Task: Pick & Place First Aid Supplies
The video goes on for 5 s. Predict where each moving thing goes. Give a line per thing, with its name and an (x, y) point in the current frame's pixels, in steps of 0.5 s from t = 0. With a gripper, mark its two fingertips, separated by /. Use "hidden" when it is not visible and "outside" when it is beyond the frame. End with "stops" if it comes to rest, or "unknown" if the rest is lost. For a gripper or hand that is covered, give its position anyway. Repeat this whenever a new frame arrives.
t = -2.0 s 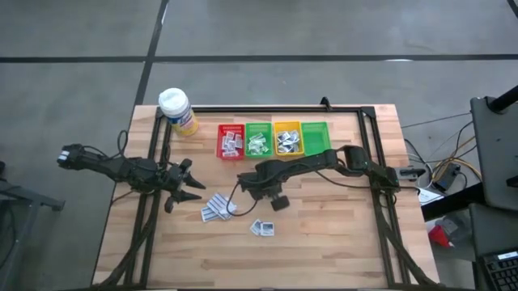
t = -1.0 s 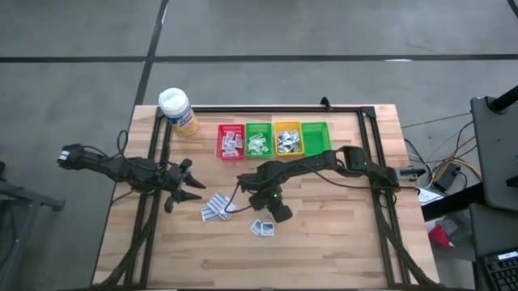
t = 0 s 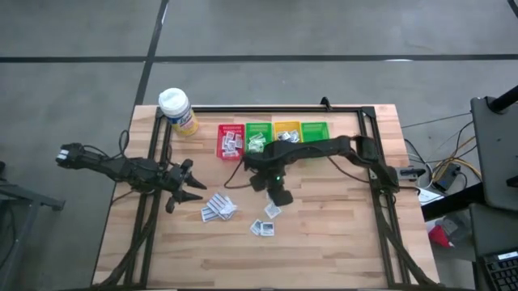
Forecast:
small white wipe packet: (270, 196) (273, 167) hidden (286, 141) (286, 142) hidden hidden hidden (287, 141) stops
robot's right gripper: (271, 199)/(271, 199) (274, 165)/(274, 165) (281, 139)/(281, 139) (284, 138)/(284, 138) (284, 139)/(284, 138) (283, 154)/(283, 151) (276, 190)/(274, 187) (277, 201)/(273, 195) (272, 204)/(268, 198) (271, 209)/(267, 203) (271, 208)/(269, 205)

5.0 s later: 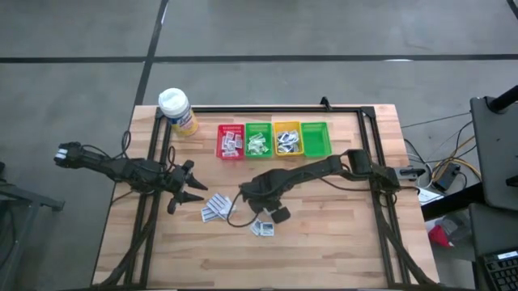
small white wipe packet: (271, 210) (274, 195) (281, 157) (287, 123) (287, 129) (286, 136) (287, 139) hidden (287, 139) stops
robot's right gripper: (271, 208)/(269, 205) (274, 192)/(274, 192) (280, 155)/(280, 155) (289, 121)/(289, 121) (286, 132)/(286, 132) (286, 133)/(286, 133) (287, 135)/(287, 130) (283, 165)/(281, 160) (282, 206)/(279, 202) (273, 222)/(271, 217) (272, 227)/(270, 220)

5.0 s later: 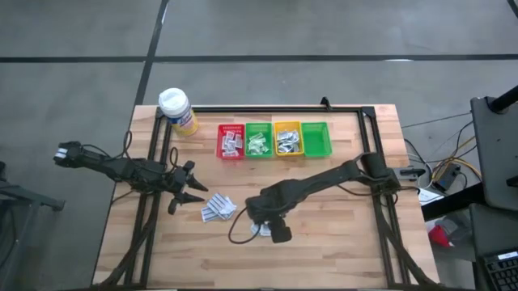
small white wipe packet: (267, 229) (267, 229) (266, 228) (269, 225) (274, 218) (274, 195) (281, 145) (283, 136) (283, 137) (284, 138) hidden
small white wipe packet: (257, 227) (257, 227) (260, 227) hidden (264, 217) stops
robot's right gripper: (272, 227)/(270, 220) (270, 228)/(268, 221) (270, 223)/(269, 217) (271, 220)/(271, 220) (276, 214)/(276, 214) (277, 197)/(277, 197) (284, 130)/(284, 130) (292, 128)/(292, 128) (292, 136)/(292, 136) (292, 137)/(292, 133) (284, 163)/(281, 157)

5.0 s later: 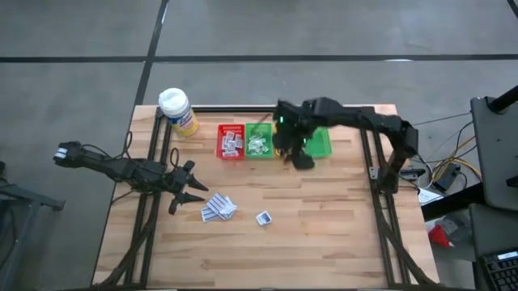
small white wipe packet: (264, 218) (264, 218) hidden hidden hidden hidden hidden (264, 187) hidden (285, 137) (285, 137)
robot's right gripper: (284, 163)/(281, 157) (275, 207)/(272, 202) (270, 222)/(266, 217) (269, 228)/(264, 220) (266, 229)/(262, 220) (263, 219)/(262, 215) (261, 208)/(261, 208) (263, 196)/(263, 196) (267, 151)/(267, 151) (284, 130)/(284, 130) (286, 137)/(286, 137)

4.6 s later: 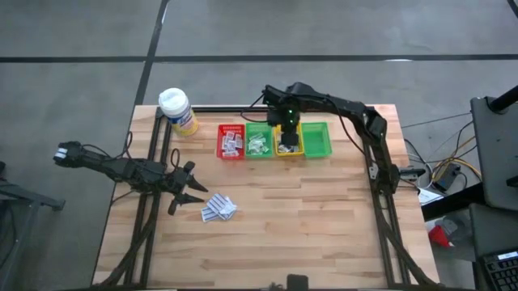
robot's left gripper: (208, 194)/(205, 203) (208, 194)/(205, 203) (208, 194)/(205, 202) (209, 193)/(206, 202) (207, 193)/(205, 201) (215, 195)/(214, 204) (219, 196)/(218, 206) (221, 197)/(222, 205) (208, 190)/(211, 197) (210, 193)/(214, 200) (213, 192)/(218, 198)
robot's right gripper: (286, 132)/(286, 132) (287, 138)/(287, 138) (285, 137)/(285, 133) (284, 151)/(283, 147) (289, 171)/(289, 168) (294, 172)/(295, 169) (307, 169)/(307, 166) (315, 166)/(315, 164) stops

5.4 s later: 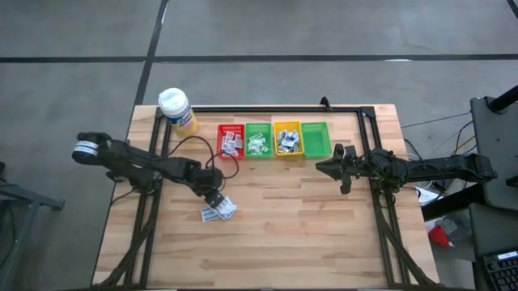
strip of wrapped bandages: (220, 205) (222, 205) (222, 203) (222, 196) (245, 178) (257, 170) (265, 166) (265, 166) (267, 163) stops
robot's left gripper: (212, 193)/(217, 199) (212, 195)/(216, 200) (213, 195)/(213, 195) (216, 190)/(216, 190) (239, 172)/(239, 172) (260, 163)/(260, 163) (261, 161)/(261, 161) (261, 162)/(261, 162) (262, 160)/(262, 160) (261, 158)/(261, 158) (254, 148)/(257, 155)
robot's right gripper: (315, 167)/(315, 165) (315, 166)/(315, 164) (315, 166)/(315, 164) (315, 166)/(315, 164) (314, 165)/(314, 163) (293, 169)/(293, 162) (277, 171)/(277, 160) (267, 170)/(267, 161) (265, 166)/(265, 166) (266, 162)/(266, 162) (281, 154)/(281, 154)

